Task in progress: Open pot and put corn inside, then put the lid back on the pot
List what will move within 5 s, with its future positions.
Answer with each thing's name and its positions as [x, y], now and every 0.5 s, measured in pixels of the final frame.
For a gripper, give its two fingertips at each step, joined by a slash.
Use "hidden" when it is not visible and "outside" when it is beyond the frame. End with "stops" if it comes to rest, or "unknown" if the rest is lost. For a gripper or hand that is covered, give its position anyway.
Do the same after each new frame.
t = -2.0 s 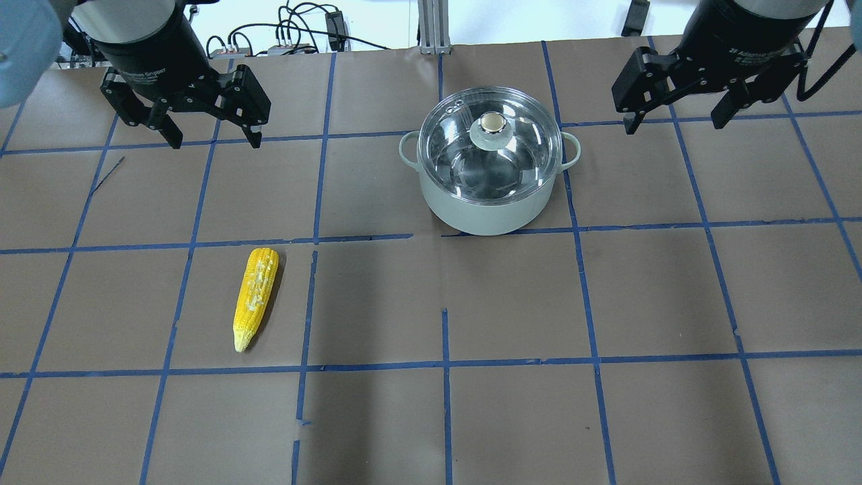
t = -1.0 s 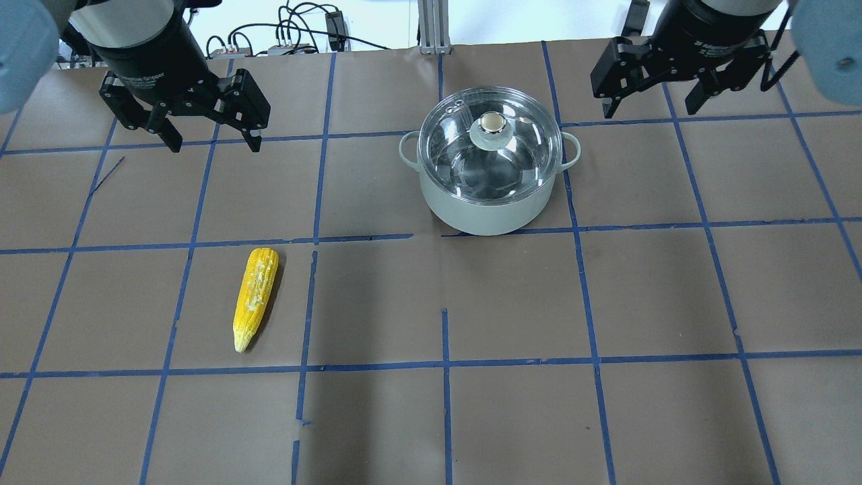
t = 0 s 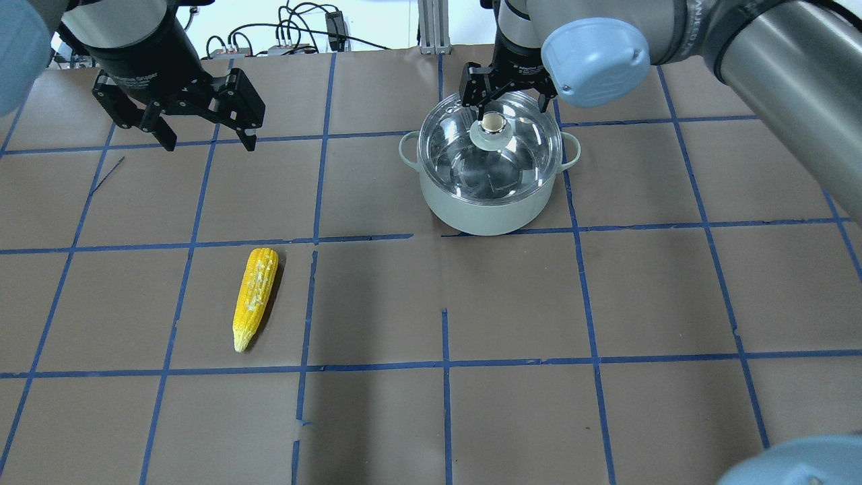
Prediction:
glass pot lid: [490, 144] [490, 144] [490, 144] [490, 144] [490, 144] [493, 137] [497, 120] [548, 81] [616, 69] [639, 137] [667, 171]
robot's left gripper: [176, 144]/[250, 144] [177, 144]/[251, 144] [177, 144]/[250, 144] [177, 145]/[250, 145] [176, 145]/[250, 145] [176, 143]/[249, 143] [179, 160]/[248, 163] [171, 217]/[226, 222] [208, 260]/[255, 266] [230, 277]/[273, 283] [245, 280]/[267, 283]
robot's right gripper: [478, 118]/[534, 112] [462, 115]/[515, 108] [460, 122]/[511, 114] [462, 131]/[512, 123] [468, 133]/[510, 126] [476, 132]/[503, 127] [481, 105]/[510, 100] [529, 52]/[562, 48] [595, 47]/[636, 41] [625, 115]/[671, 108] [642, 154]/[685, 148]

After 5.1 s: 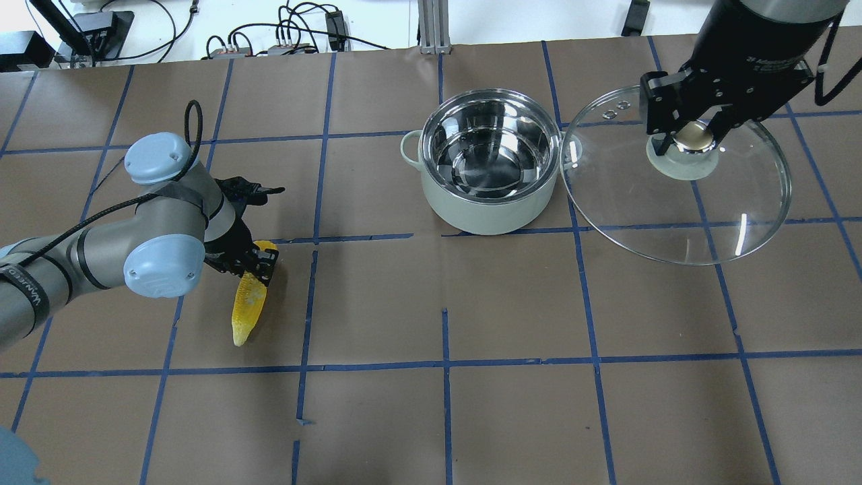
glass pot lid: [676, 174] [678, 178] [679, 181] [679, 181] [678, 181] [677, 182] [676, 186] [675, 182] [658, 166] [616, 150] [572, 140]
yellow corn cob: [252, 292] [278, 244] [335, 168] [397, 123] [433, 116] [457, 133] [498, 159] stops
robot's left gripper: [247, 276]/[265, 278] [271, 230]/[286, 230] [329, 151]/[345, 150] [388, 102]/[404, 100] [425, 93]/[439, 91] [440, 109]/[455, 107] [418, 111]/[468, 103] [347, 99]/[399, 94] [220, 152]/[279, 150] [164, 158]/[235, 154] [168, 151]/[240, 148]
robot's right gripper: [651, 154]/[695, 149] [656, 159]/[700, 155] [655, 160]/[698, 156] [656, 160]/[699, 156] [655, 160]/[698, 156] [654, 162]/[697, 158] [653, 165]/[695, 161] [652, 164]/[695, 159] [643, 149]/[685, 145] [606, 134]/[644, 129] [555, 124]/[588, 121]

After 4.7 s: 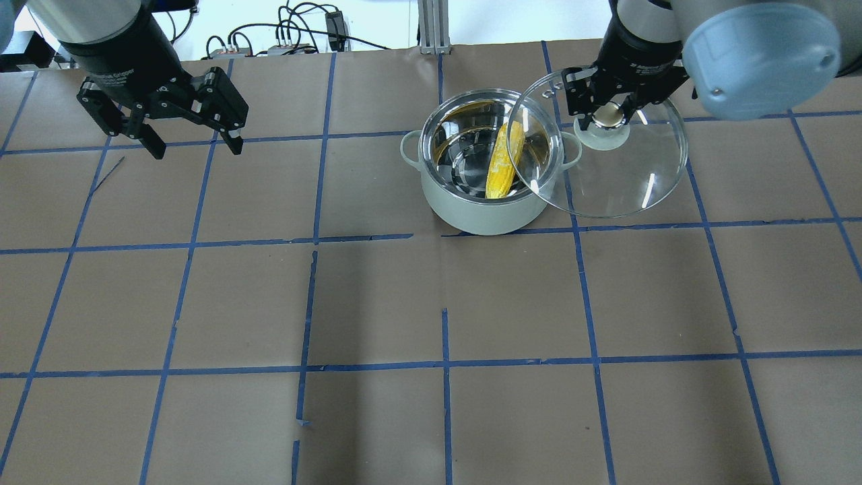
glass pot lid: [598, 143] [552, 138] [519, 139] [502, 144] [494, 146] stops
robot's right gripper: [580, 128]/[616, 125] [539, 119]/[571, 116] [499, 127]/[529, 125] [485, 130]/[514, 127] [477, 135]/[505, 132] [471, 140]/[499, 136] [474, 126]/[502, 122] [472, 120]/[500, 116] [472, 120]/[500, 116] [474, 129]/[501, 125] [475, 129]/[502, 125]

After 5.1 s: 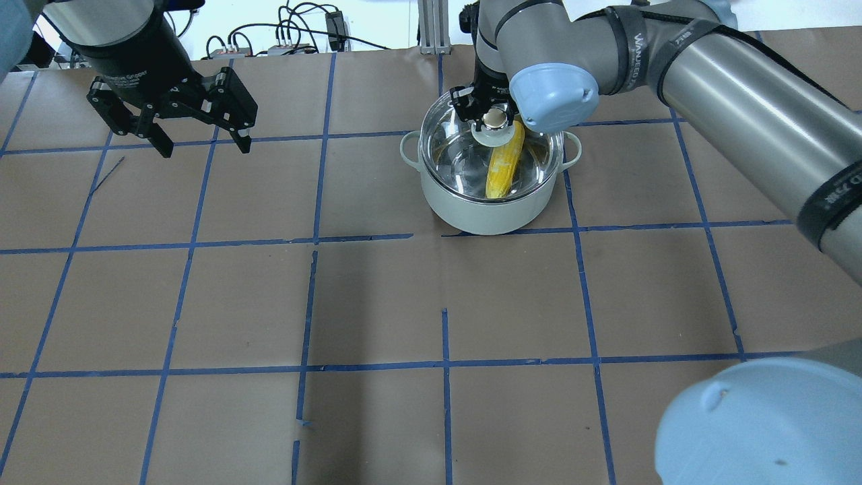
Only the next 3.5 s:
robot's right gripper: [475, 129]/[503, 124] [475, 130]/[503, 125] [471, 130]/[512, 123] [476, 117]/[526, 110] [533, 86]/[591, 80] [604, 115]/[675, 114] [644, 143]/[726, 140] [663, 151]/[748, 147]

